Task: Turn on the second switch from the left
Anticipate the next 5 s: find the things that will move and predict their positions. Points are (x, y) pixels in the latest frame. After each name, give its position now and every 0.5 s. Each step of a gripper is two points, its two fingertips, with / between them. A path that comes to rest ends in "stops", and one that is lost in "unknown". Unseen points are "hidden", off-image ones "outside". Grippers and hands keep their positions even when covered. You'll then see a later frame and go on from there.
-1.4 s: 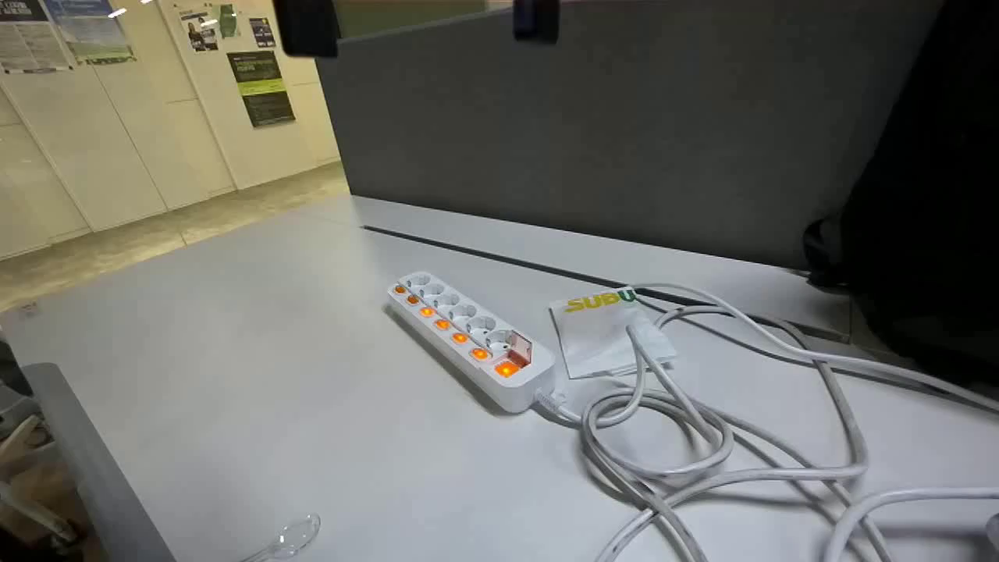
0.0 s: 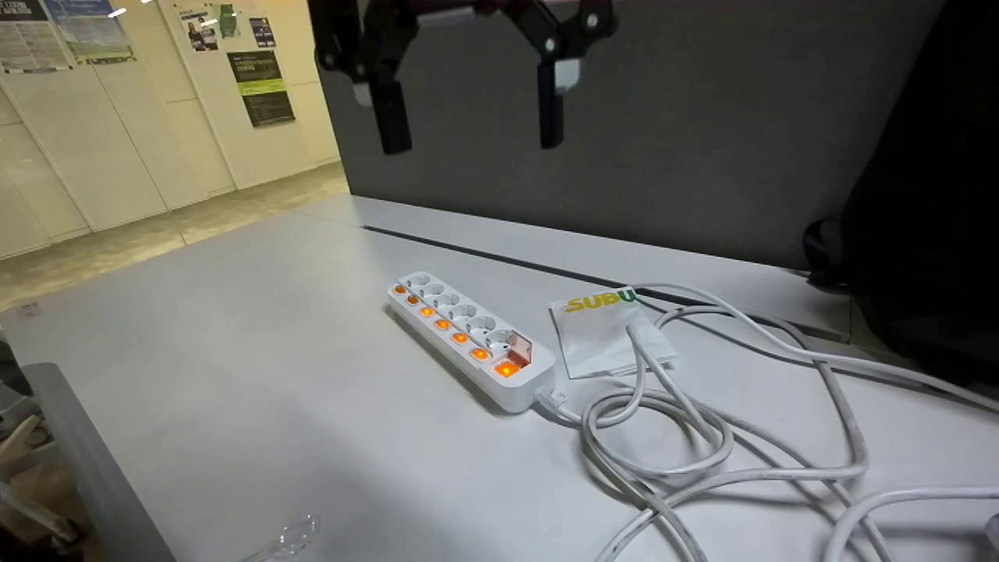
gripper: (549, 144)/(406, 152) (491, 239)/(399, 239) (449, 251)/(389, 250) (436, 230)/(417, 230) (418, 235)/(417, 235) (418, 237)/(417, 237) (410, 254)/(409, 254) (421, 264)/(420, 264) (419, 274)/(419, 274) (417, 290)/(416, 290) (409, 297)/(408, 297)

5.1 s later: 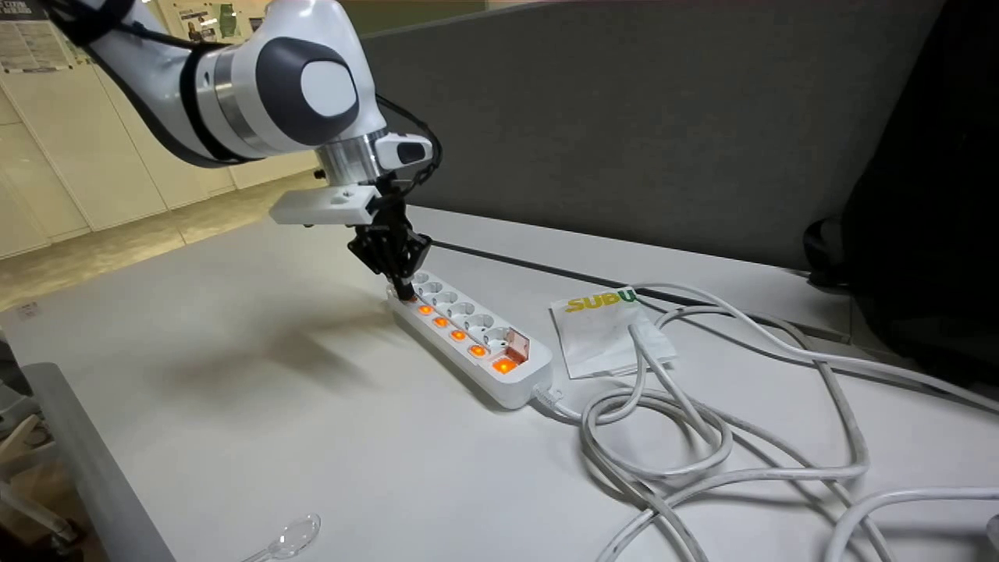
gripper: (408, 296)/(407, 296) (402, 290)/(402, 290) (408, 284)/(408, 284) (408, 288)/(408, 288) (409, 289)/(408, 289) (397, 277)/(397, 276) (405, 280)/(404, 280) (413, 288)/(412, 288) (407, 298)/(406, 298) (406, 298)/(406, 298) (403, 306)/(402, 306)

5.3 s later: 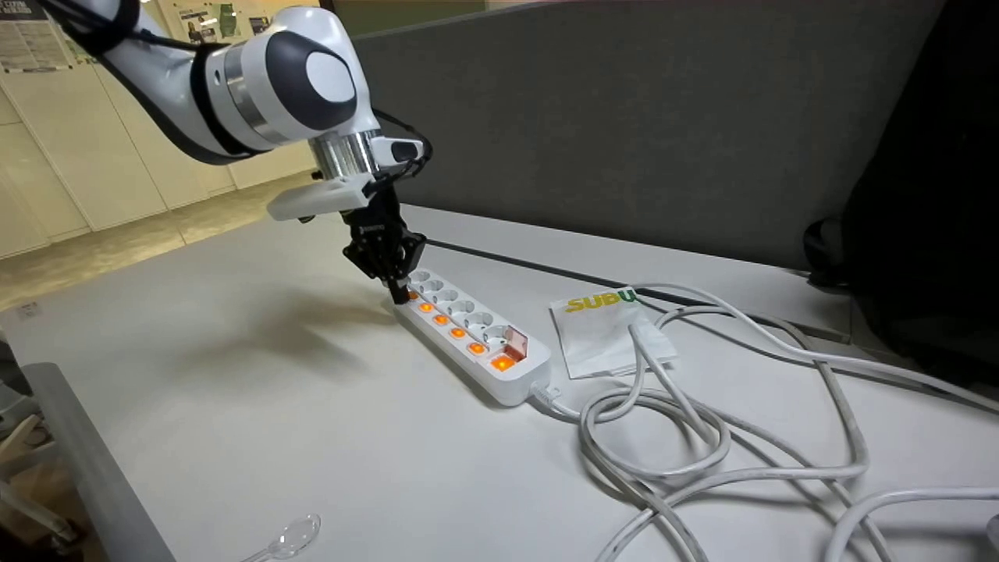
gripper: (403, 300)/(403, 300) (400, 278)/(399, 278) (406, 277)/(405, 277) (405, 282)/(405, 282) (411, 287)/(411, 287) (413, 292)/(412, 291) (413, 292)/(412, 292) (417, 297)/(416, 297) (413, 292)/(413, 292) (406, 281)/(405, 280) (407, 279)/(407, 279)

